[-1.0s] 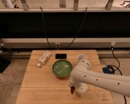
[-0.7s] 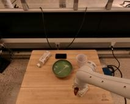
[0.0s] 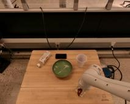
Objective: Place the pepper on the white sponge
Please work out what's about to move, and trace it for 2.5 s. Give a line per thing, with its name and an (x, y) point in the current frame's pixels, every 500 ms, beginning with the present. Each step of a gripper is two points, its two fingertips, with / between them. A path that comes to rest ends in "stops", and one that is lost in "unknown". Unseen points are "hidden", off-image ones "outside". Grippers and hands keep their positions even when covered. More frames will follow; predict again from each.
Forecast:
dark red pepper: (80, 91) (82, 90) (83, 90) (83, 90) (84, 91) (84, 90)
robot's right gripper: (80, 90)/(79, 90) (82, 90)/(81, 89) (86, 92)/(78, 87) (90, 94)/(76, 85) (89, 93)/(75, 85) (90, 90)/(75, 82)

